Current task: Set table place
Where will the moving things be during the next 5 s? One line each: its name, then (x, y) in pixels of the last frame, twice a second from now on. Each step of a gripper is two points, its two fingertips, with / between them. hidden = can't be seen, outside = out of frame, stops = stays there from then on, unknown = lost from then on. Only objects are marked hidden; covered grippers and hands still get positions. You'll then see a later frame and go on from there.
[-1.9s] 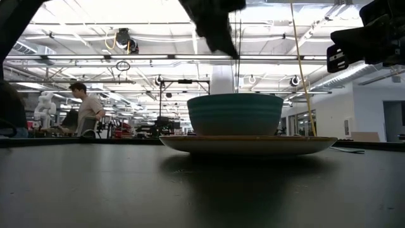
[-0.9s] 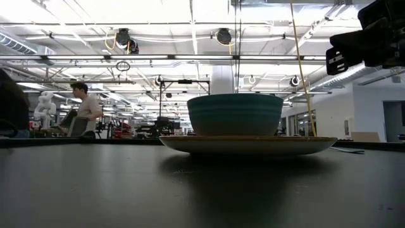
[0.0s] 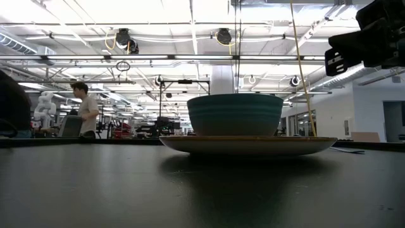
left gripper: outside outside (108, 20)/(107, 23) (102, 32)/(102, 35) (101, 34)/(101, 37) stops
right gripper: (329, 39)/(329, 42) (329, 39)/(329, 42) (329, 39)/(329, 42) (329, 39)/(329, 42) (329, 42)/(329, 46) (329, 44)/(329, 47) (328, 39)/(328, 43) (306, 42)/(306, 45) (296, 65)/(297, 68) (293, 79)/(295, 81) (301, 94)/(303, 96)

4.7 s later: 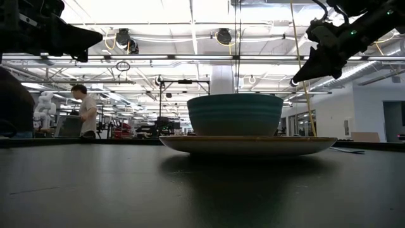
teal-handled fork: (337, 149) (337, 149) (337, 149) (337, 149) (337, 149) (337, 149) (337, 149) (340, 149) (343, 148) (340, 143) (332, 134)
right gripper: (292, 80)/(294, 82) (306, 101)/(308, 102) (319, 122)/(322, 122) (325, 133)/(327, 133) (325, 133)/(322, 132) (327, 138)/(320, 137) (330, 147)/(321, 145) (331, 150)/(322, 149) (329, 150)/(324, 149) (324, 143)/(321, 142) (318, 134)/(315, 133)

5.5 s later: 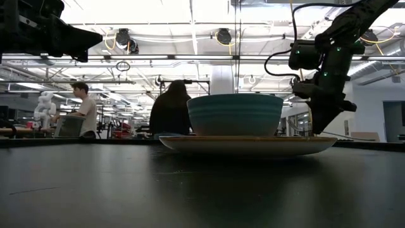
teal-handled fork: (332, 134) (309, 122) (283, 101) (287, 81) (291, 65) (302, 58) (311, 53) (320, 52) (325, 59) (319, 68) (310, 76)
right gripper: (318, 134)/(315, 133) (294, 120)/(291, 119) (273, 96)/(271, 95) (277, 77)/(275, 75) (282, 60)/(281, 57) (293, 51)/(292, 49) (300, 42)/(300, 41) (307, 39)/(307, 37) (312, 48)/(312, 46) (305, 57)/(305, 57) (295, 67)/(296, 68)

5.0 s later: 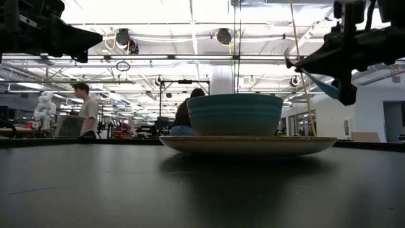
teal-handled fork: (310, 76) (303, 75) (307, 91) (296, 100) (291, 113) (292, 118) (291, 124) (289, 129) (289, 130) (287, 131) (286, 136)
right gripper: (295, 67)/(296, 68) (288, 67)/(289, 70) (289, 85)/(290, 87) (280, 94)/(281, 96) (277, 107)/(278, 108) (278, 113)/(280, 114) (278, 119)/(279, 119) (278, 125)/(278, 125) (278, 126)/(278, 126) (277, 128)/(277, 128) (275, 134)/(276, 134)

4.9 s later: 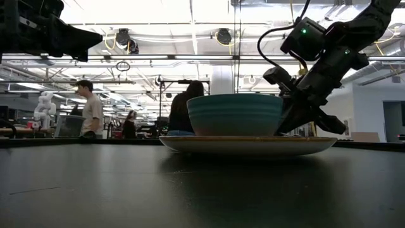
right gripper: (275, 132)/(276, 132) (273, 138)/(274, 138) (272, 140)/(274, 140) (274, 141)/(276, 140) (274, 141)/(277, 141) (273, 141)/(278, 141) (272, 140)/(278, 141) (271, 140)/(280, 141) (272, 141)/(283, 141) (271, 141)/(288, 140) (275, 136)/(291, 137)

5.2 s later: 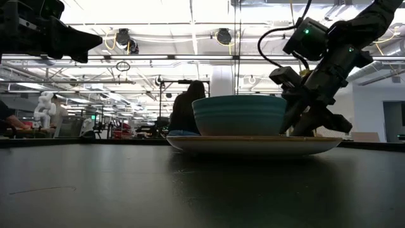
right gripper: (277, 134)/(292, 136) (270, 110)/(285, 107) (263, 87)/(278, 77) (256, 63)/(271, 48) (258, 55)/(275, 41) (265, 46)/(279, 35) (290, 34)/(291, 36) (303, 37)/(303, 39) (306, 39)/(307, 42) (320, 27)/(320, 30) (324, 25)/(324, 28)

